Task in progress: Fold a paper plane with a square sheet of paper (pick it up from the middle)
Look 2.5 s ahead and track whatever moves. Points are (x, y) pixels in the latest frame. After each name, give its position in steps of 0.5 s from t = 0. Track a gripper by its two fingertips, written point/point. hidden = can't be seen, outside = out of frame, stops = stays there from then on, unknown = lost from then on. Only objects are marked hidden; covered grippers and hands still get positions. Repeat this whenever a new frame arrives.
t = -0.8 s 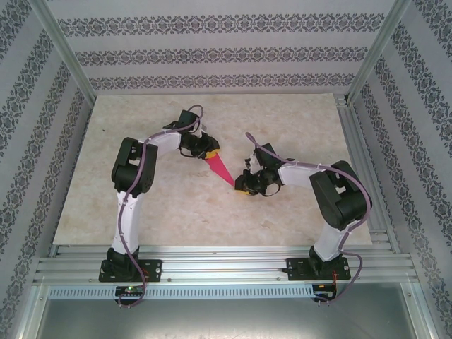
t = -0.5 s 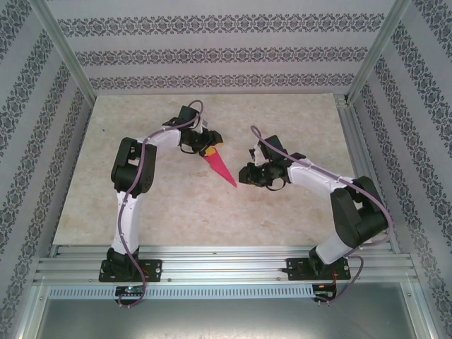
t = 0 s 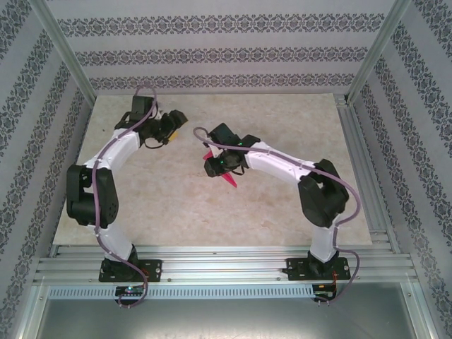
pink paper plane: (219, 167) (222, 169) (227, 165) (232, 162) (262, 150) (261, 154)
robot's left gripper: (178, 134)/(187, 122) (159, 156)/(169, 144) (159, 156)/(168, 143) (162, 156)/(171, 144) (173, 159)/(184, 148) (137, 150)/(160, 140)
robot's right gripper: (210, 172)/(217, 169) (213, 170)/(220, 166) (222, 165)/(228, 163) (233, 161)/(233, 161) (262, 150)/(262, 150) (269, 142)/(294, 143)

